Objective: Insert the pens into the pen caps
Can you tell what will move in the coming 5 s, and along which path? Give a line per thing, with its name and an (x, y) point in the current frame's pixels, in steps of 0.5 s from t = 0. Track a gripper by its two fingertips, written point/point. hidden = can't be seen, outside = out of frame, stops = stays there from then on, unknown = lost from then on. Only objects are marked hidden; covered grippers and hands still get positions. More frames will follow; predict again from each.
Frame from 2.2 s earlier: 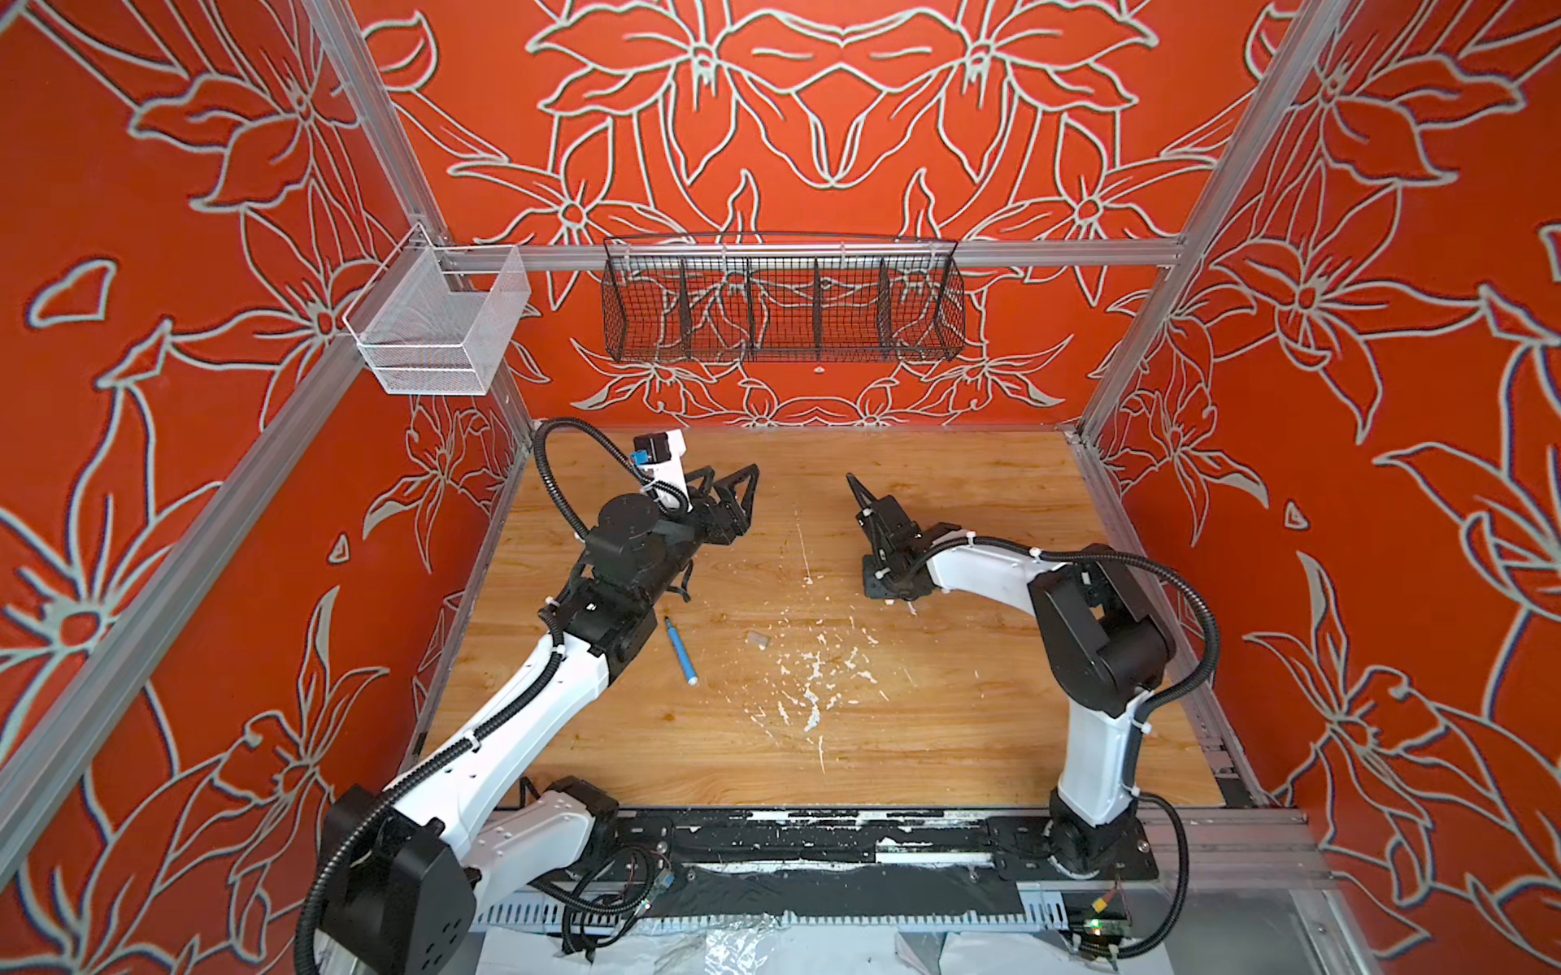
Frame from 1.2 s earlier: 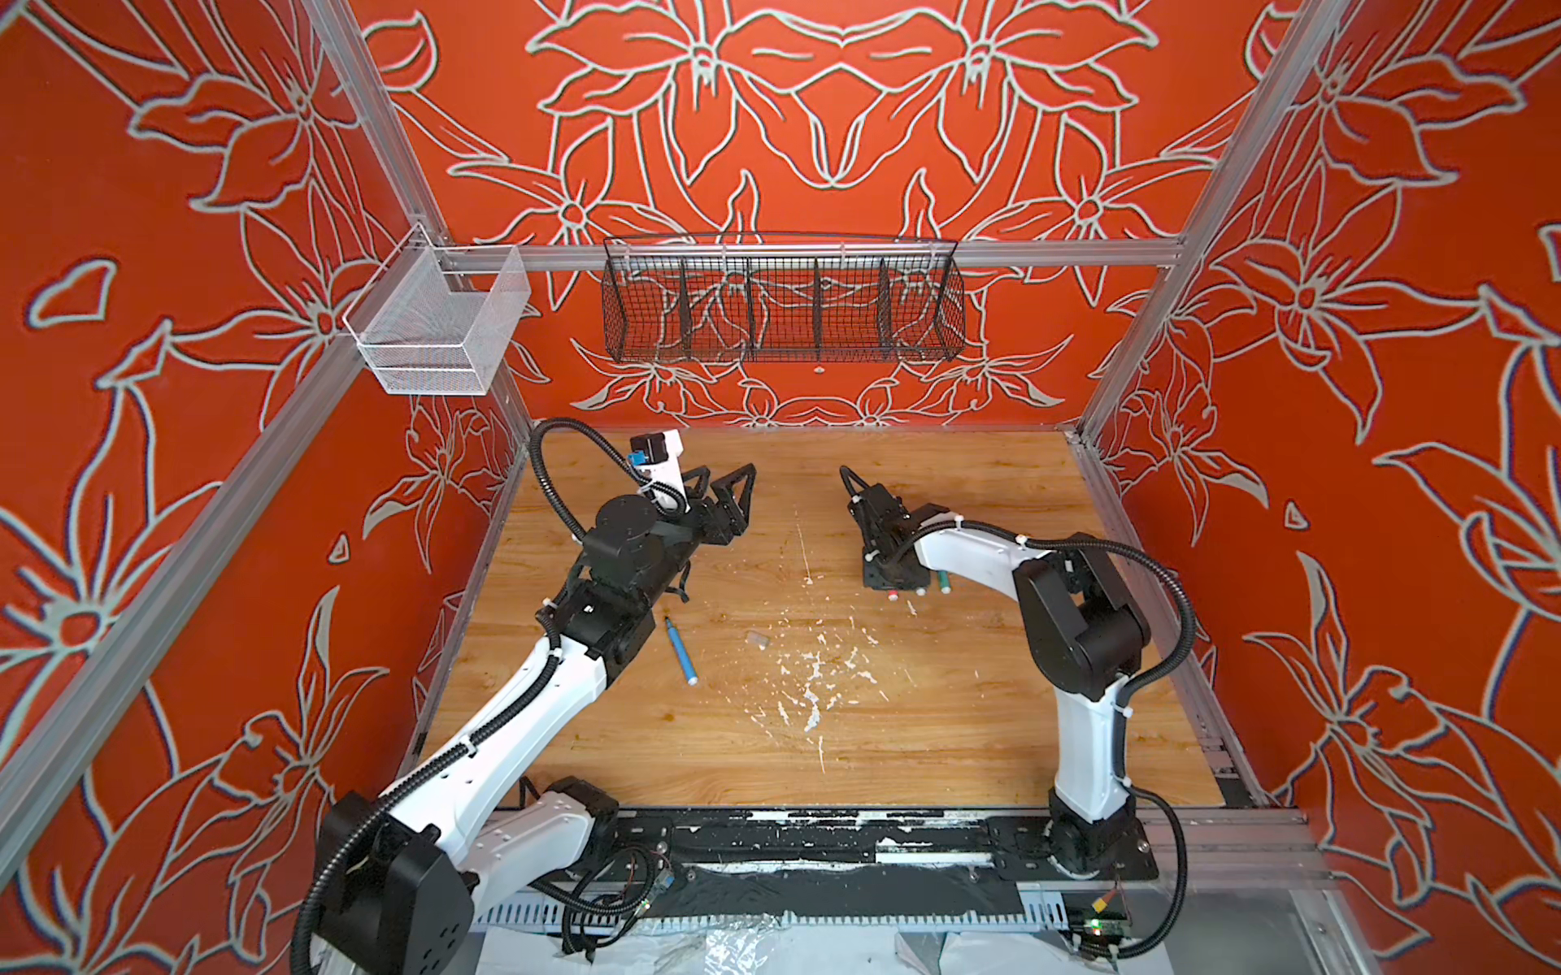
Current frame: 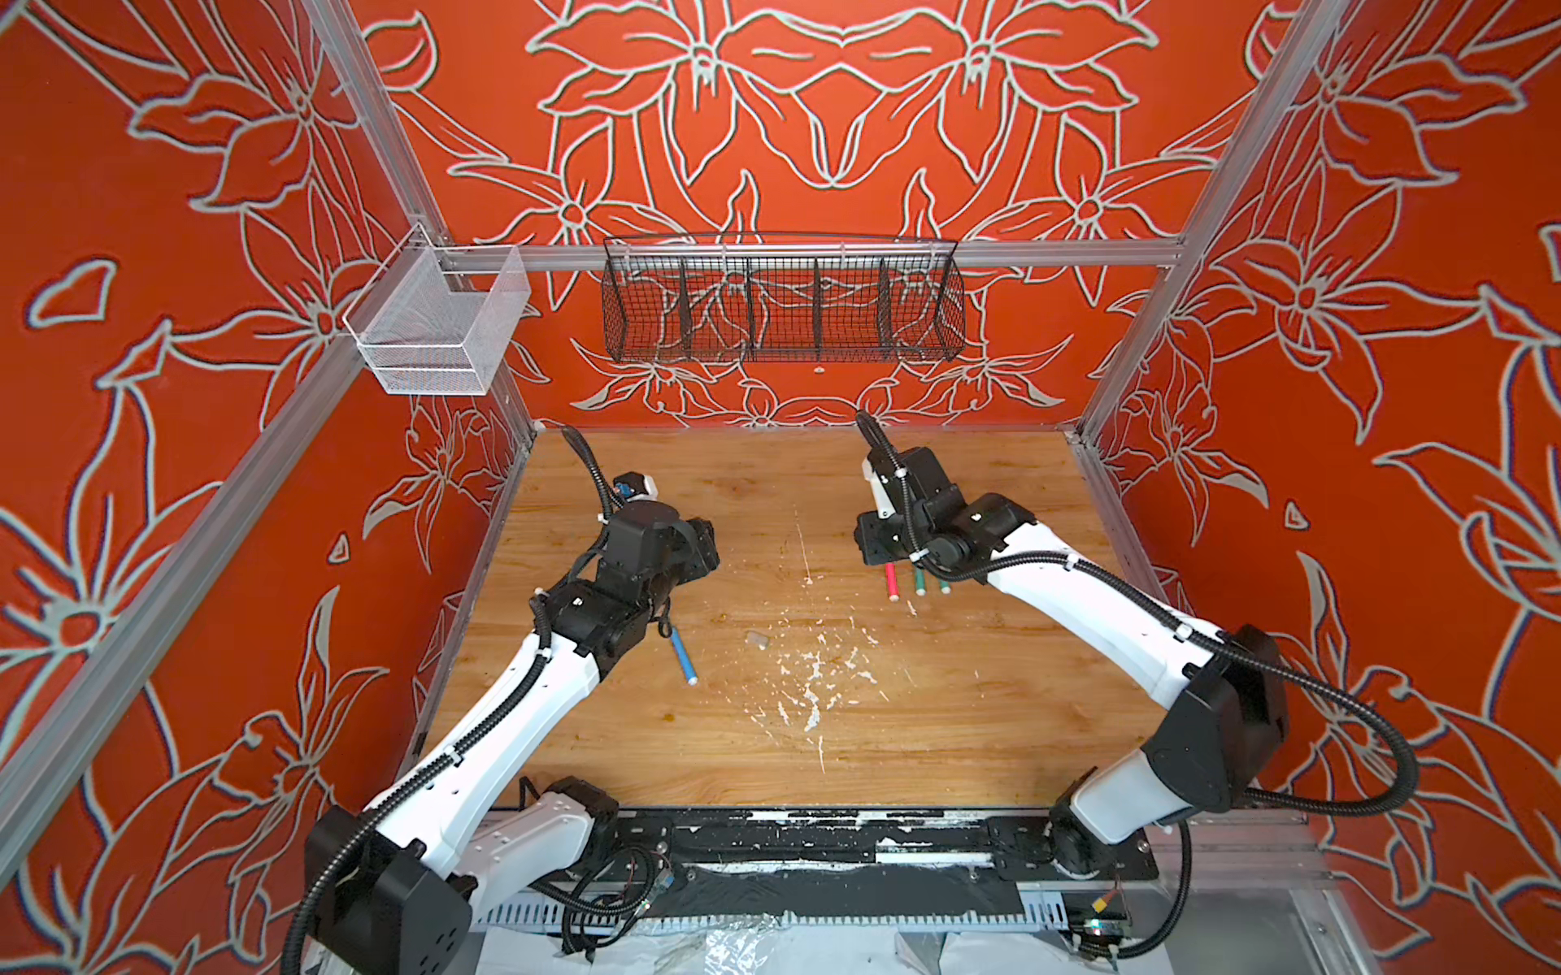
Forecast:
blue pen: (680, 648) (680, 648) (680, 648) (680, 648) (680, 648) (680, 648) (680, 648) (680, 648) (680, 648) (684, 648) (712, 646)
robot's left gripper: (665, 542)/(708, 526) (639, 658)/(675, 635) (645, 675)/(678, 652) (656, 664)/(684, 647) (647, 654)/(675, 635) (639, 639)/(669, 617) (641, 637)/(671, 615) (647, 630)/(681, 608) (665, 643)/(697, 625) (672, 653)/(698, 639) (685, 644)/(690, 642)
robot's right gripper: (853, 534)/(872, 531) (777, 597)/(792, 588) (750, 644)/(767, 629) (746, 633)/(764, 618) (742, 634)/(756, 622) (755, 634)/(766, 625) (771, 633)/(782, 625) (808, 607)/(815, 604) (855, 605)/(866, 604) (843, 592)/(863, 590) (848, 561)/(869, 559)

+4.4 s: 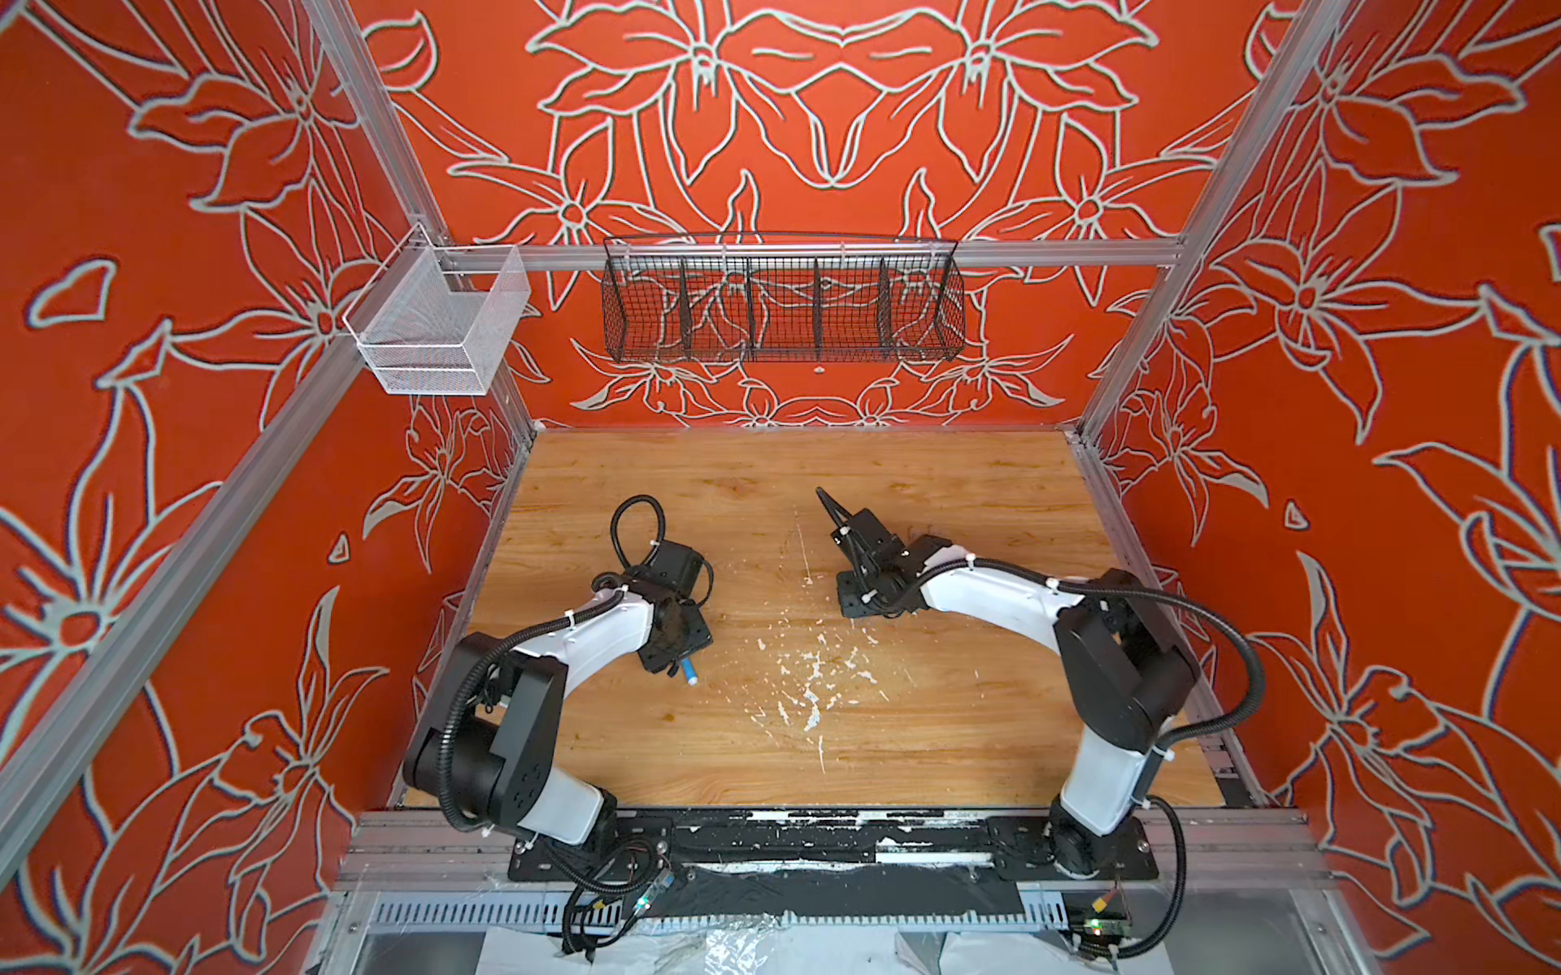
blue pen: (680, 648) (709, 646) (737, 643) (790, 651) (790, 651) hidden hidden hidden hidden hidden (839, 580)
robot's left gripper: (670, 656)/(699, 640) (684, 645)/(689, 642) (732, 635)/(738, 634) (781, 644)/(793, 647) (768, 656)/(794, 665) (774, 672)/(787, 677) (780, 672)/(785, 674) (807, 631)/(812, 633) (817, 619)/(822, 621) stops
robot's right gripper: (845, 598)/(864, 596) (846, 564)/(867, 562) (859, 560)/(881, 557) (892, 545)/(916, 544) (895, 545)/(919, 544) (903, 542)/(927, 541) (919, 562)/(943, 565) (863, 567)/(881, 573) (837, 571)/(856, 578) (825, 575)/(839, 581) (825, 568)/(829, 570)

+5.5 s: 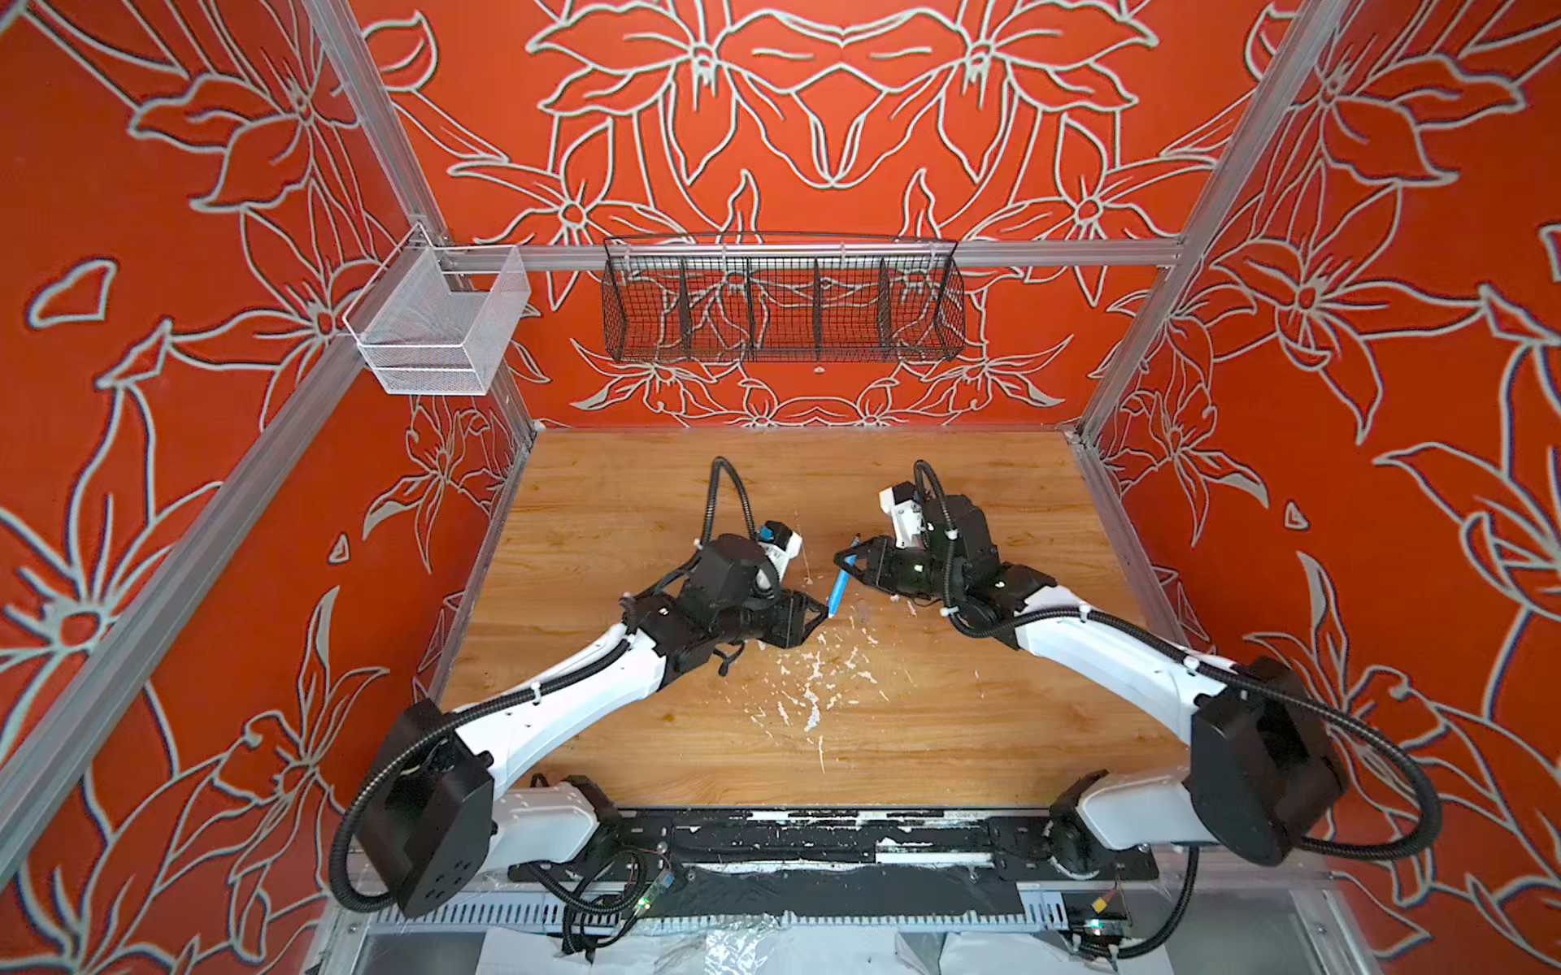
blue pen: (842, 580) (844, 568) (842, 564) (839, 563) (834, 565) (832, 562) (827, 514) (801, 507) (785, 502) stops
robot's left gripper: (802, 607)/(827, 614) (818, 588)/(839, 602) (828, 586)/(845, 597) (838, 584)/(849, 591) (841, 586)/(845, 589) (837, 583)/(842, 586) (827, 539)/(833, 544) (792, 530)/(799, 535) stops
robot's right gripper: (834, 559)/(839, 561) (835, 551)/(839, 552) (832, 547)/(836, 548) (831, 544)/(836, 546) (826, 545)/(830, 546) (824, 546)/(832, 548) (887, 507)/(905, 508) (883, 584)/(902, 585) (854, 596)/(872, 596) stops

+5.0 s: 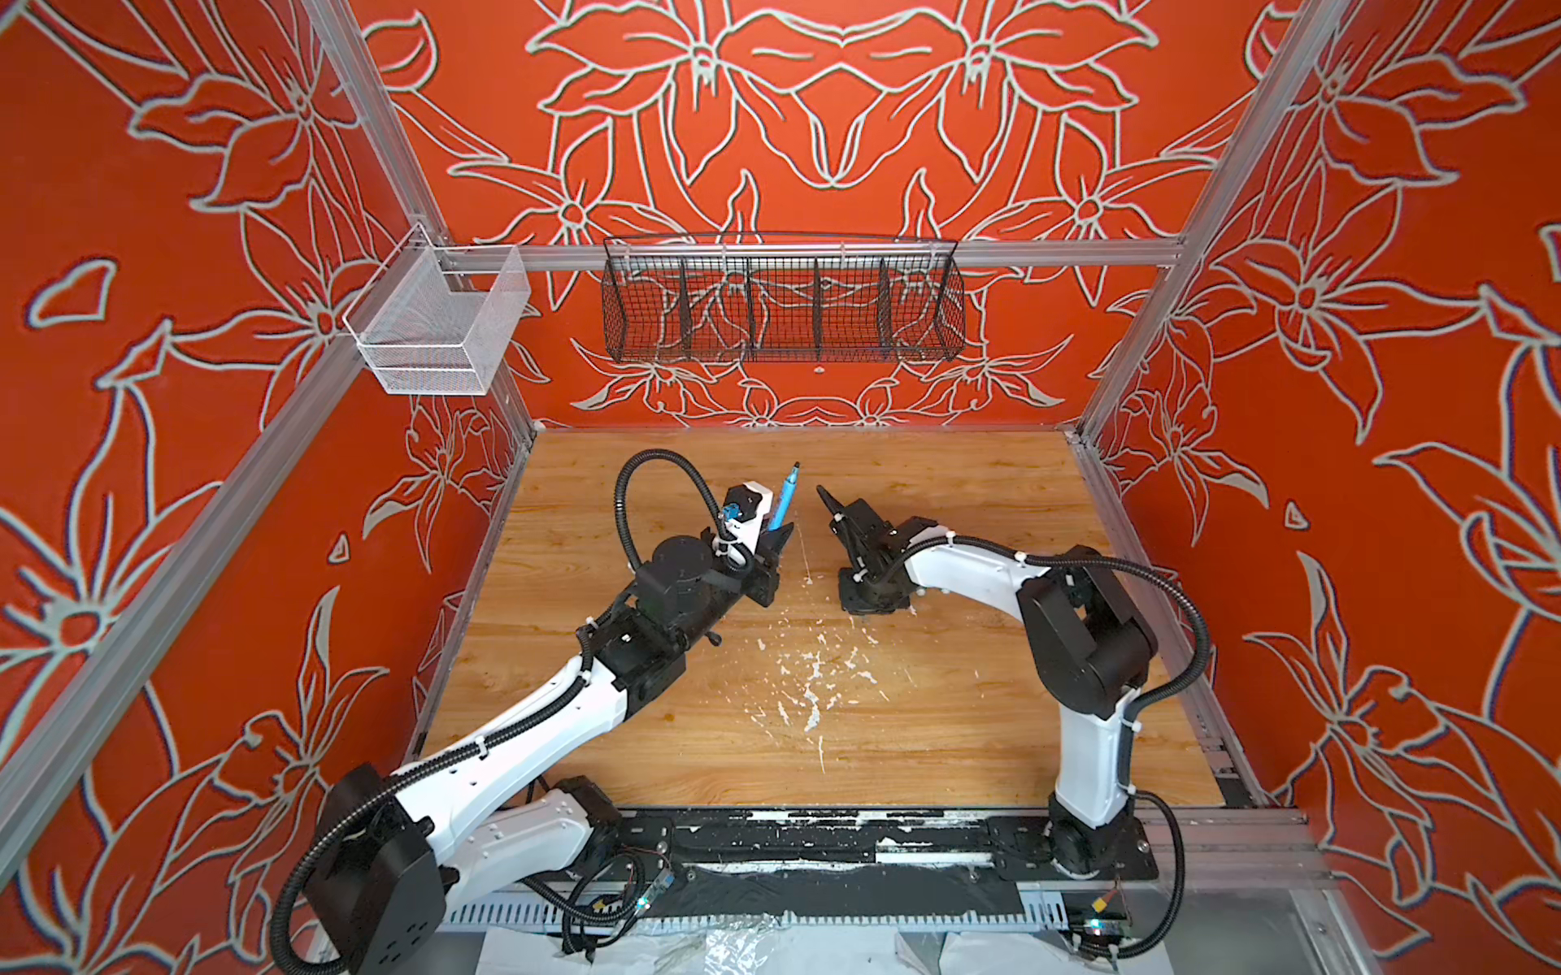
clear pen cap: hidden hidden hidden (859, 509) (856, 463) (824, 463) (816, 469) (813, 470) (812, 470) (810, 470) (820, 480)
robot's right gripper: (853, 604)/(864, 604) (854, 605)/(861, 605) (852, 572)/(859, 571) (857, 504)/(862, 503) (855, 459)/(859, 458) (826, 457)/(830, 455) (818, 461)/(823, 459) (811, 471)/(816, 470) (813, 475)/(818, 472) (803, 492)/(811, 488) (823, 506)/(834, 500)

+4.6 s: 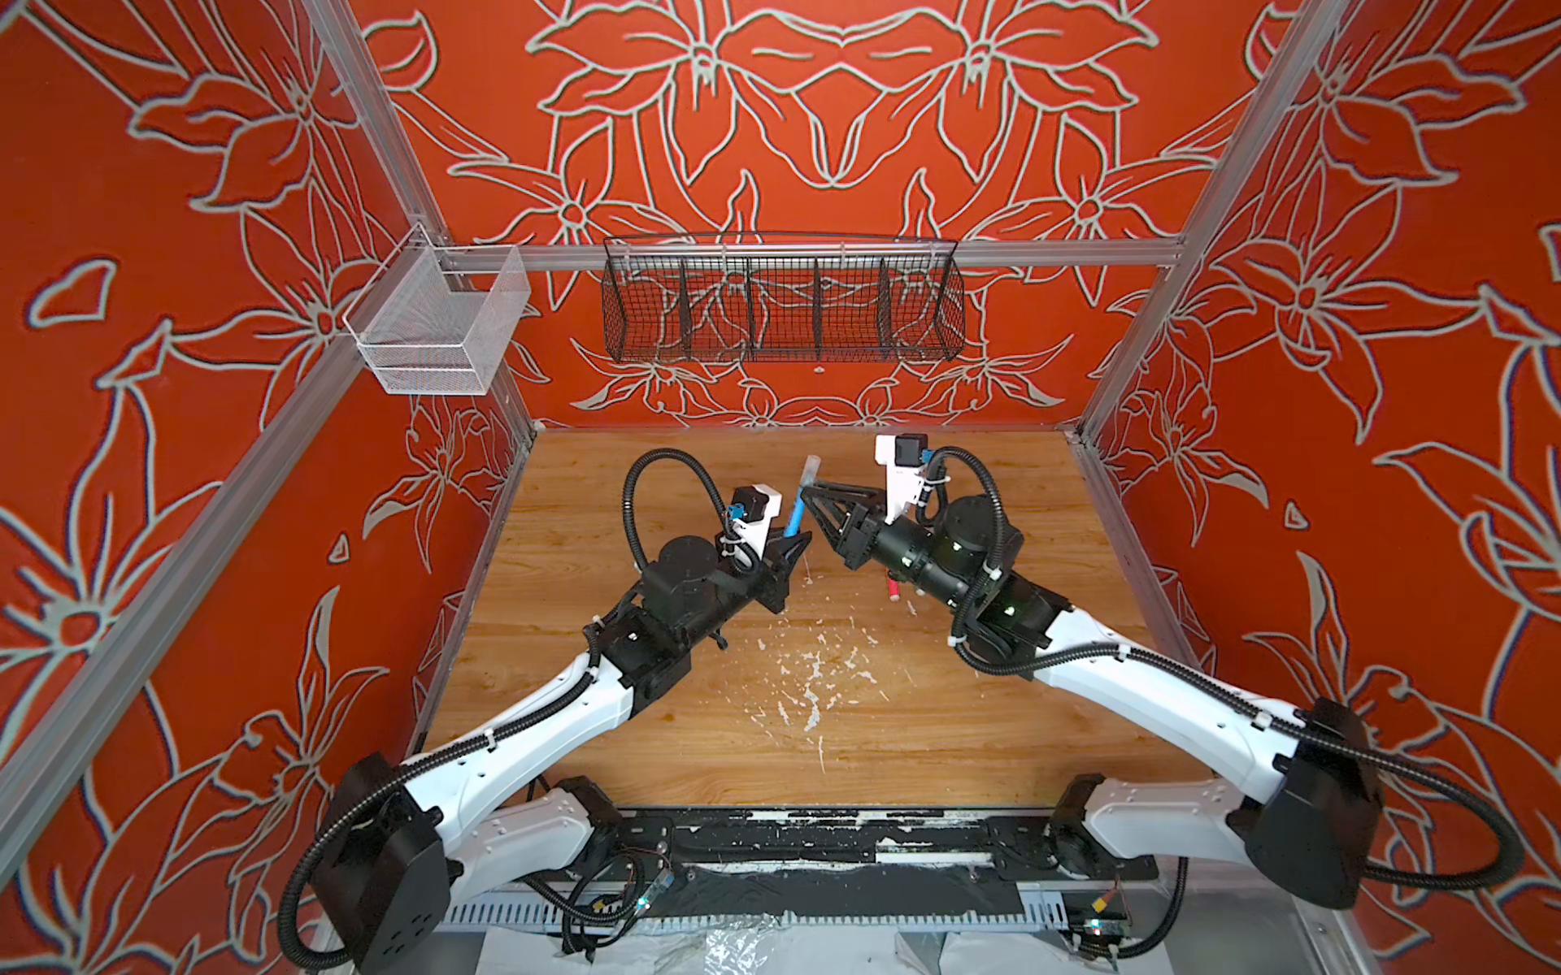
blue pen: (798, 507) (808, 515) (817, 522) (817, 522) (817, 522) (818, 523) (824, 530) stops
clear pen cap: (810, 470) (822, 483) (832, 492) (834, 493) (834, 495) (834, 498) stops
robot's right gripper: (804, 494)/(813, 489) (835, 507)/(848, 502) (860, 448)/(879, 446) (845, 475)/(863, 473) (838, 482)/(854, 480) (836, 482)/(853, 480) (834, 472)/(850, 470) (825, 476)/(834, 475) (820, 480)/(825, 480) (827, 473)/(832, 473) (835, 480)/(840, 480)

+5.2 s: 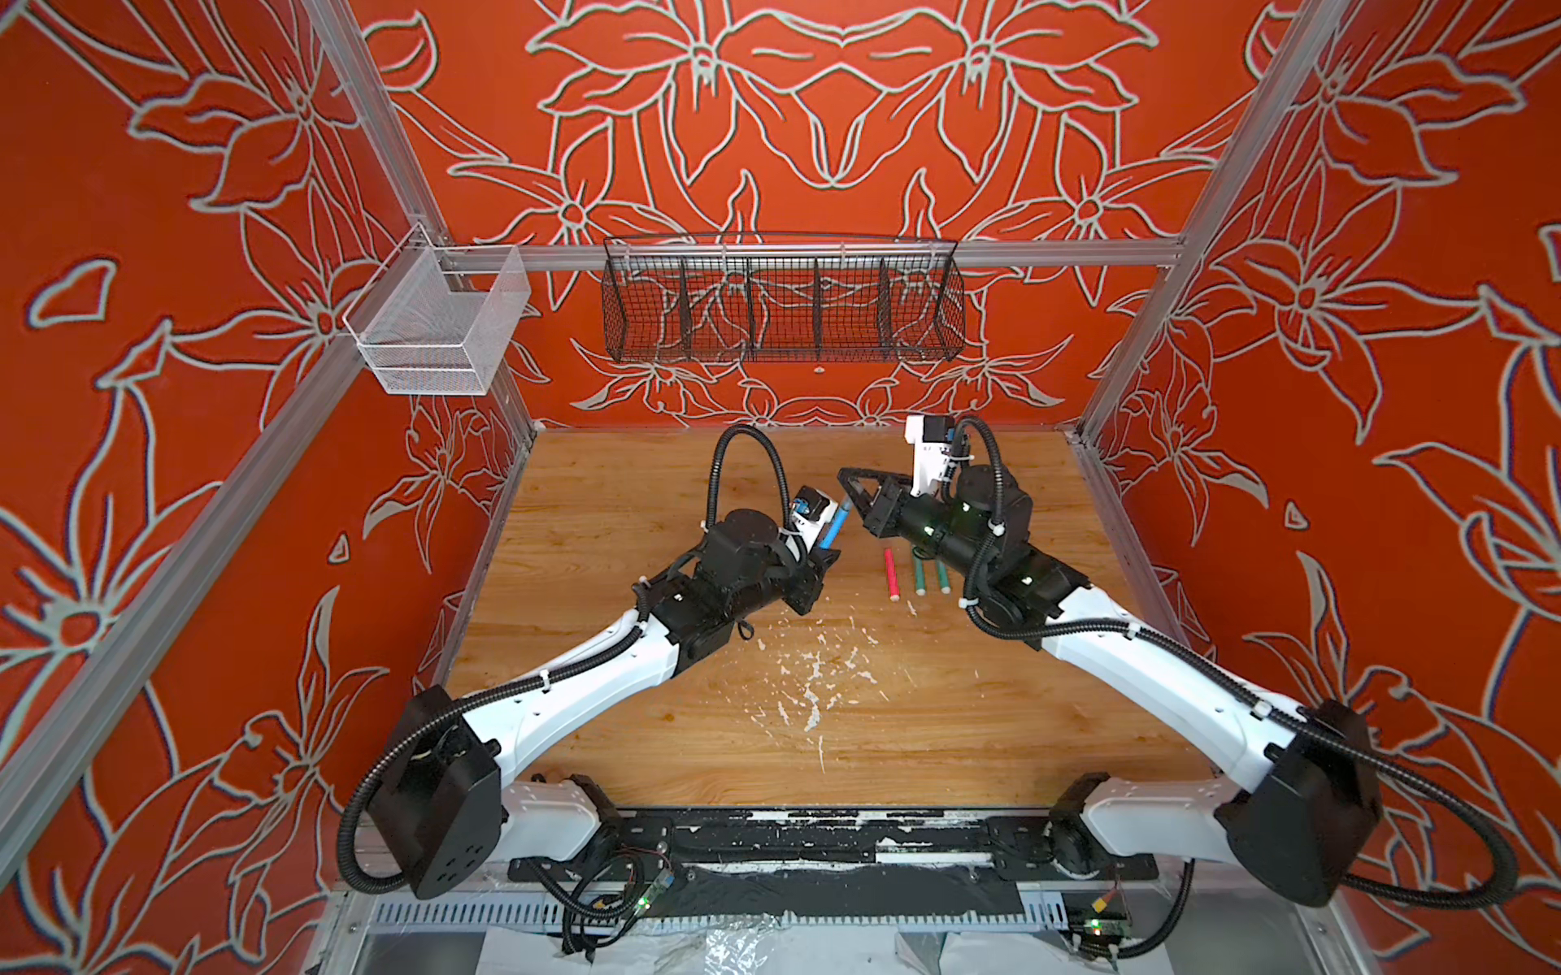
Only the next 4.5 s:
blue pen: (832, 531) (830, 526) (825, 521) (810, 507) (800, 492) (798, 487) (816, 471) (847, 444) (852, 523) (857, 565)
clear pen cap: (846, 505) (845, 499) (835, 491) (816, 471) (801, 455) (798, 451) (822, 432) (863, 401) hidden hidden
robot's left gripper: (827, 541)/(834, 546) (825, 535)/(832, 540) (837, 529)/(843, 534) (825, 541)/(830, 545) (812, 511)/(818, 515) (813, 511)/(820, 515) (812, 509)/(819, 513) (787, 490)/(828, 512) (723, 485)/(778, 486) (712, 488)/(768, 485)
robot's right gripper: (835, 485)/(839, 485) (832, 482)/(837, 483) (828, 460)/(833, 461) (810, 469)/(816, 469) (811, 462)/(830, 459) (795, 482)/(810, 474) (782, 489)/(788, 486) (826, 442)/(833, 441) (835, 514)/(842, 514) (848, 550)/(855, 549)

